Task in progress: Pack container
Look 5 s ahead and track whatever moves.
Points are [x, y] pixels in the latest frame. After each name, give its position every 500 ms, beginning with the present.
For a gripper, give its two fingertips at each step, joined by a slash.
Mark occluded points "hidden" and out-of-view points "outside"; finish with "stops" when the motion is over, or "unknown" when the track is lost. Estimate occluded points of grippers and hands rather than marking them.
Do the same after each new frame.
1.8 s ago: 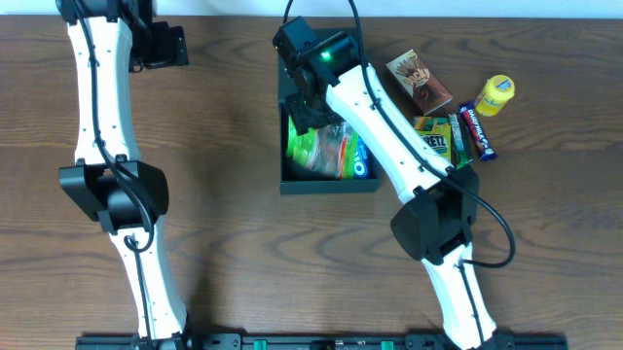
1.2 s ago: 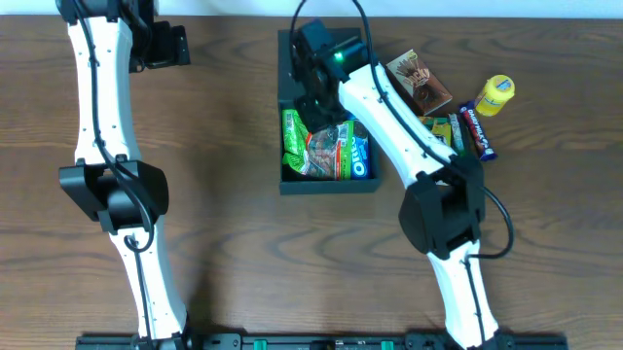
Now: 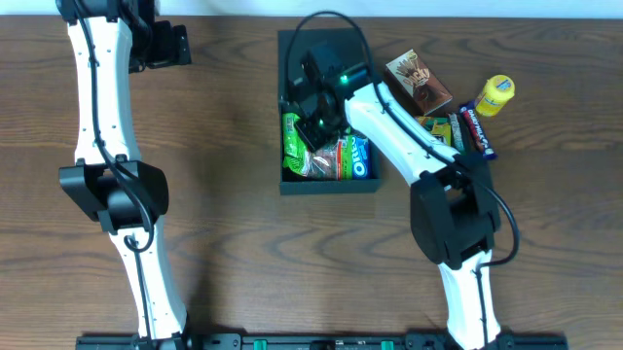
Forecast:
left gripper: [188, 64]/[191, 63] [188, 64]/[191, 63] [188, 64]/[191, 63] [188, 64]/[191, 63] [189, 68]/[192, 67] [224, 101]/[227, 99] [268, 118]/[271, 116] [267, 116]/[269, 114] [264, 112]/[267, 110] stops
right gripper: [310, 150]/[314, 152] [313, 163]/[318, 165] [318, 143]/[323, 145] [335, 157]/[340, 158] [335, 119]/[340, 120] [384, 128]/[388, 130] [373, 153]/[377, 155] [381, 150]/[392, 152] [405, 143]/[435, 146] [415, 144]/[460, 148] [408, 151]/[456, 158]

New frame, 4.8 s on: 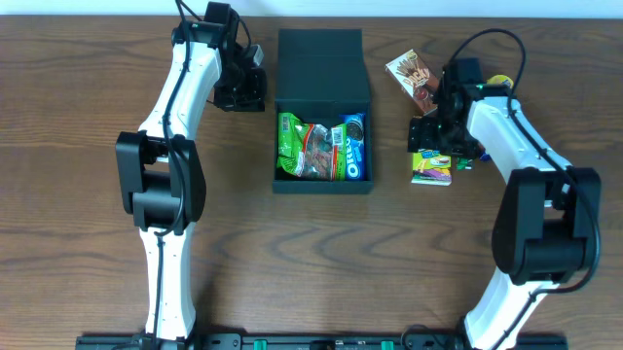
yellow-green Pretz box: [431, 150] [429, 150] [427, 150] [420, 112] [355, 108] [319, 122] [298, 139] [296, 147] stops
left gripper: [262, 111]/[265, 109] [260, 110]/[263, 108] [258, 110]/[261, 108] [234, 111]/[237, 109] [216, 113]/[219, 111] stops
right gripper: [409, 151]/[458, 157] [408, 153]/[453, 159] [407, 155]/[448, 160] [400, 119]/[441, 125] [335, 117]/[377, 120] [299, 131]/[341, 132] [276, 145]/[321, 145] [280, 146]/[318, 145] [305, 128]/[310, 130] [295, 150]/[298, 154] [294, 149]/[297, 153]

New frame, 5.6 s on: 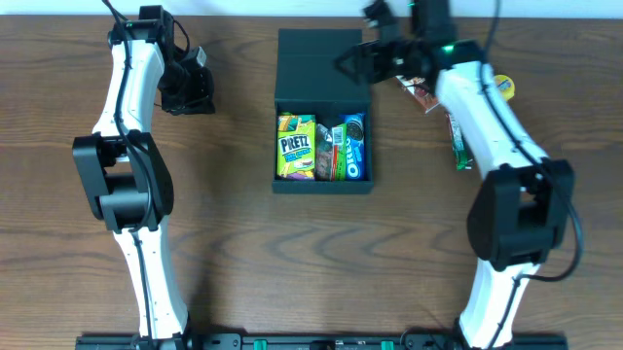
brown Pocky box: [419, 80] [419, 80] [419, 80] [419, 80] [417, 80] [412, 76] [385, 71] [338, 88] [316, 125] [322, 145] [329, 147]
left gripper: [212, 113]/[215, 111] [212, 114]/[215, 112] [207, 116]/[225, 109] [202, 119]/[235, 106] [200, 120]/[239, 105] [200, 120]/[240, 106] [200, 120]/[240, 108] stops
right gripper: [335, 62]/[338, 67] [424, 89]/[417, 62] [419, 96]/[421, 64] [413, 103]/[426, 65] [408, 105]/[430, 71] [404, 99]/[428, 71] [377, 92]/[403, 69] [325, 107]/[358, 93] [287, 139]/[334, 129] [284, 143]/[341, 134] [313, 132]/[356, 130]

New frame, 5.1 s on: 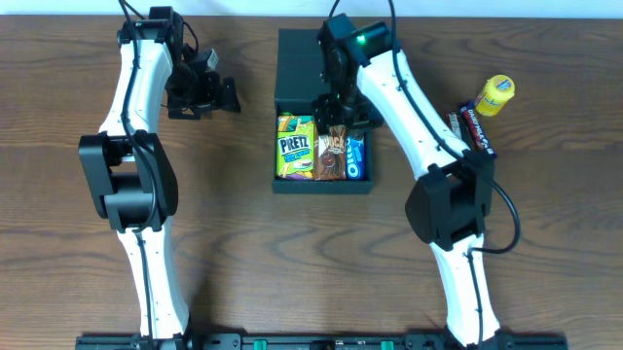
brown Pocky box: [330, 147] [329, 148] [329, 148] [329, 148] [328, 146] [325, 136] [303, 139] [301, 147] [301, 148] stops
right gripper: [317, 130]/[358, 129] [309, 150]/[356, 141] [311, 158]/[355, 147] [312, 158]/[352, 148] [314, 156]/[346, 147] [310, 143]/[342, 136] [287, 143]/[322, 136] [269, 146]/[327, 133] [300, 133]/[317, 130] [314, 129]/[319, 130] [317, 123]/[321, 124]

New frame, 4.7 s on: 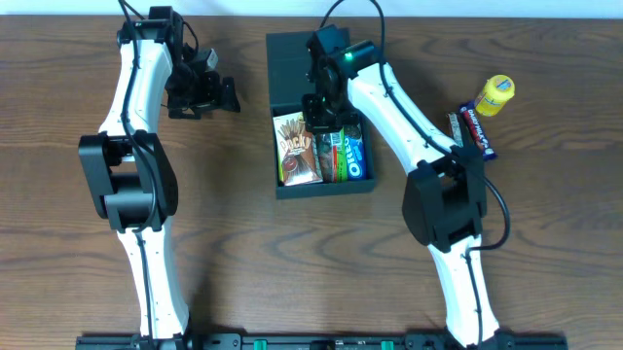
left gripper: [200, 118]/[240, 111] [217, 117]/[227, 114] [248, 111]/[251, 109] [255, 109]/[258, 106] stops
right gripper: [308, 131]/[312, 132] [325, 115]/[329, 116] [301, 123]/[304, 126] [291, 139]/[293, 143] [289, 142]/[291, 146] [300, 121]/[303, 124] [296, 155]/[299, 159] [295, 162]/[298, 165] [297, 131]/[299, 135] [297, 114]/[300, 118] [362, 102]/[367, 106]

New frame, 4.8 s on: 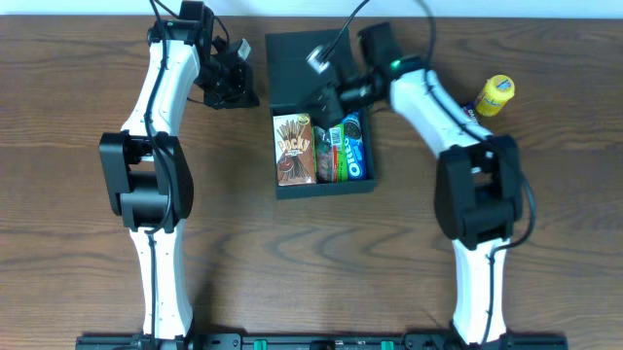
yellow gum bottle: [494, 95] [494, 95] [494, 95] [494, 95] [494, 95] [494, 95] [494, 95] [491, 93] [475, 76] [401, 91] [357, 121]
left gripper: [257, 106]/[260, 103] [257, 106]/[260, 103] [257, 105]/[260, 102] [257, 105]/[260, 102] [257, 104]/[260, 101] [257, 104]/[260, 101] [257, 104]/[260, 101] [257, 104]/[260, 101] [257, 104]/[260, 101] [244, 107]/[246, 104] [233, 110]/[236, 107]
right gripper: [297, 107]/[300, 111] [452, 93]/[459, 100] [482, 80]/[513, 90] [482, 80]/[520, 93] [475, 84]/[515, 98] [482, 87]/[513, 98] [479, 91]/[510, 102] [479, 88]/[505, 100] [468, 68]/[486, 84] [392, 82]/[412, 95] [343, 108]/[371, 114]

